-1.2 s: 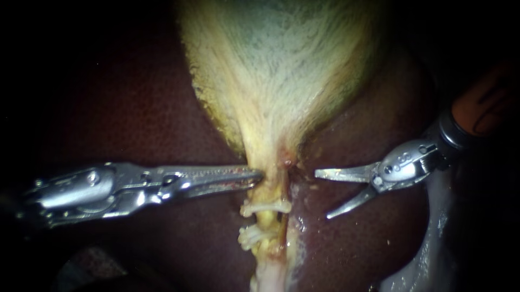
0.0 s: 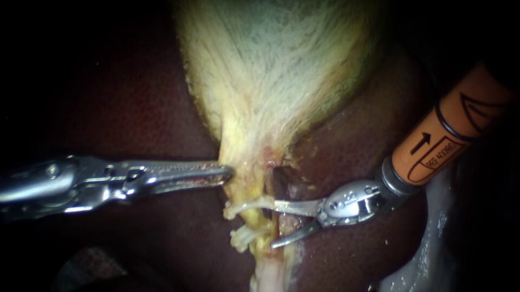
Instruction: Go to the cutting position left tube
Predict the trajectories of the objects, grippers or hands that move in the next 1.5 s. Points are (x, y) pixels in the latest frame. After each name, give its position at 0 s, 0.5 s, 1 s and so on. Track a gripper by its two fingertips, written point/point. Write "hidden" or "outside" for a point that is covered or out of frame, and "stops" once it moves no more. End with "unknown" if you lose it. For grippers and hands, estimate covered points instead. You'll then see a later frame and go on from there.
left gripper: (232, 170)/(231, 176) (236, 179)/(233, 187) (241, 169)/(240, 175) (245, 170)/(244, 176)
right gripper: (266, 204)/(271, 246) (258, 206)/(260, 247) (240, 227)/(241, 266) (211, 218)/(218, 256)

